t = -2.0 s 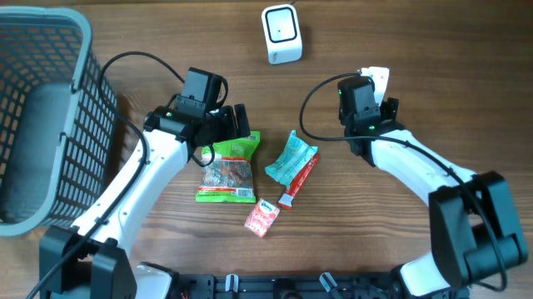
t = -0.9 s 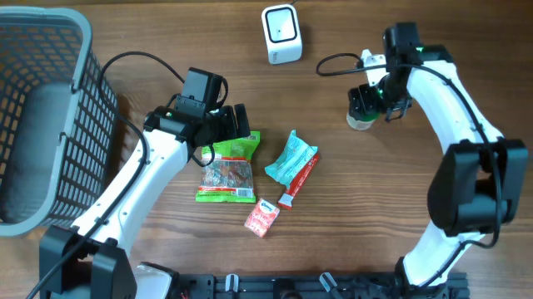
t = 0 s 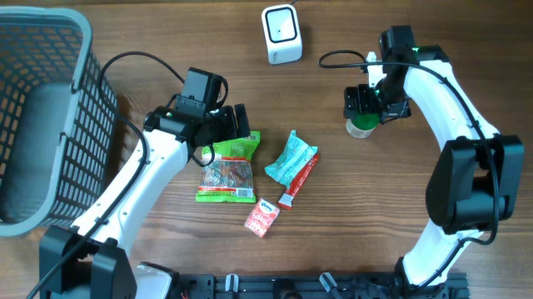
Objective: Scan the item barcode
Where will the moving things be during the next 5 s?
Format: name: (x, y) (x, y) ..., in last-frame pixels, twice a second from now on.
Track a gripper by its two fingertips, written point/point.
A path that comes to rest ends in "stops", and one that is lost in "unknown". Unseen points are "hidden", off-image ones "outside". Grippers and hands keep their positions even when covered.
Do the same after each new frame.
small jar with green lid: (363, 124) (362, 124) (359, 107) (338, 72) hidden hidden hidden hidden (406, 99) (404, 138) (407, 135)
robot's right gripper: (345, 115)/(381, 114) (345, 122)/(375, 120) (348, 121)/(373, 121) (331, 68)/(358, 67) (279, 45)/(305, 43) (263, 11)/(288, 9) (259, 1)/(283, 2) outside (392, 96)/(420, 103) (386, 130)/(423, 142) (362, 100)/(399, 112)

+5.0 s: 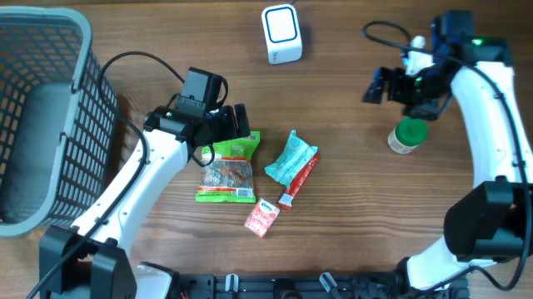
red stick packet: (299, 180) (299, 180) (299, 180) (300, 181) (306, 185) (322, 186) (323, 186) (329, 181) (338, 174) (338, 130) (345, 53)
robot's right gripper: (362, 100)/(399, 112) (298, 148)/(312, 150) (300, 155)/(310, 156) (287, 186)/(292, 187) (308, 195)/(308, 195) (321, 185)/(336, 184) (323, 199)/(334, 198) (335, 197)/(335, 197) (341, 187)/(342, 187) (337, 138)/(338, 138) (348, 65)/(349, 65)

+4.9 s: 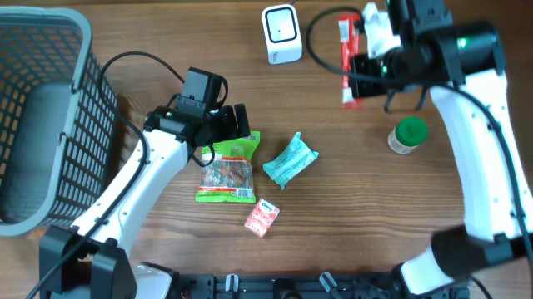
red stick packet: (350, 60) (327, 24) (313, 28) (300, 32) (315, 40) (350, 51) (368, 72) (361, 108) (354, 143) stops
robot's left gripper: (207, 129)/(245, 121) (206, 129)/(245, 121) (207, 129)/(245, 121) (207, 129)/(245, 121) (207, 129)/(245, 121) (206, 129)/(245, 121) (206, 129)/(245, 121) (207, 129)/(245, 121) (207, 129)/(245, 121) (212, 120)/(249, 111) (274, 158)/(274, 158)
robot's right gripper: (351, 80)/(352, 79) (328, 42)/(329, 42) (315, 31)/(315, 31) (308, 35)/(308, 34) (304, 44)/(304, 43) (362, 28)/(363, 28) (355, 127)/(355, 127) (351, 156)/(364, 155) (309, 147)/(320, 146) (298, 146)/(308, 146) (299, 139)/(304, 140)

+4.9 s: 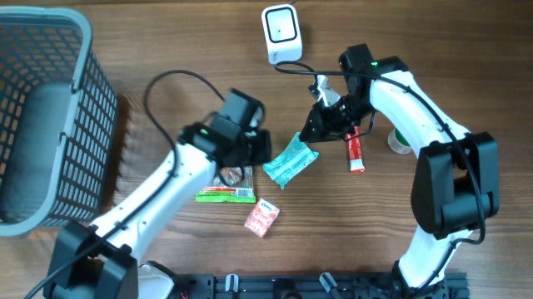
teal pouch: (290, 161) (290, 161) (289, 160) (290, 161) (291, 161) (291, 158) (292, 154) (293, 155) (294, 153) (293, 149) (291, 149)
robot's left gripper: (267, 152)/(267, 152) (279, 171)/(279, 171) (281, 171)/(281, 171) (281, 167)/(281, 167) (281, 160)/(281, 160) (278, 143)/(278, 143) (267, 128)/(267, 128) (268, 130)/(268, 130) (271, 148)/(271, 148) (274, 159)/(274, 159) (283, 149)/(283, 149)
robot's right gripper: (301, 139)/(307, 140) (292, 153)/(295, 154) (285, 162)/(287, 162) (285, 164)/(289, 165) (288, 164)/(288, 164) (290, 164)/(290, 164) (292, 165)/(292, 165) (315, 150)/(316, 151) (302, 165)/(303, 166) (299, 161)/(300, 161) (301, 145)/(301, 145)

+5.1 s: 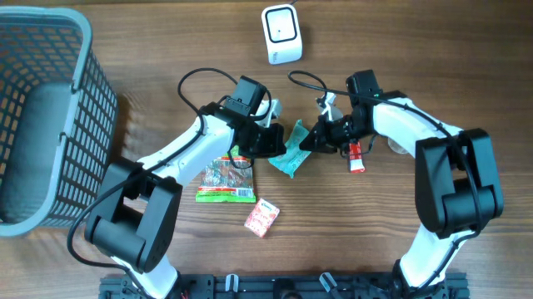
teal pouch: (291, 149) (291, 150) (295, 146) (294, 146) (294, 143) stops
robot's left gripper: (285, 150)/(285, 150) (287, 151)/(287, 151) (286, 142)/(286, 142) (270, 133)/(270, 133) (281, 156)/(281, 156) (279, 142)/(279, 142) (280, 155)/(280, 155) (282, 143)/(282, 143) (278, 133)/(278, 133) (285, 135)/(285, 135) (279, 129)/(279, 129)
robot's right gripper: (301, 147)/(301, 147) (299, 148)/(299, 148) (298, 149)/(298, 149) (299, 150)/(299, 150) (300, 148)/(302, 149) (300, 148)/(303, 149) (300, 148)/(303, 149) (299, 139)/(300, 139) stops

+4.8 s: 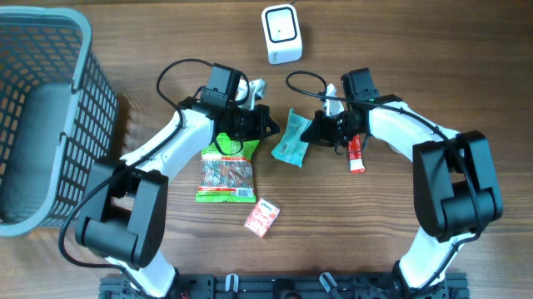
teal pouch: (293, 139) (292, 139) (292, 139) (291, 139) (291, 139) (291, 139) (290, 141) (289, 143) (292, 147) (291, 150) (289, 154)
robot's left gripper: (279, 129)/(279, 129) (279, 129)/(279, 129) (279, 130)/(279, 130) (288, 138)/(288, 138) (273, 131)/(273, 131) (291, 141)/(291, 141) (279, 138)/(280, 138) (287, 158)/(287, 158) (288, 155)/(288, 155) (297, 167)/(297, 167) (292, 146)/(292, 146)
robot's right gripper: (302, 138)/(302, 138) (296, 131)/(296, 131) (297, 129)/(297, 129) (297, 130)/(297, 130) (297, 131)/(298, 131) (297, 131)/(298, 131) (297, 133)/(297, 133) (295, 135)/(297, 136) (294, 150)/(294, 150) (295, 148)/(297, 149) (297, 157)/(297, 158)

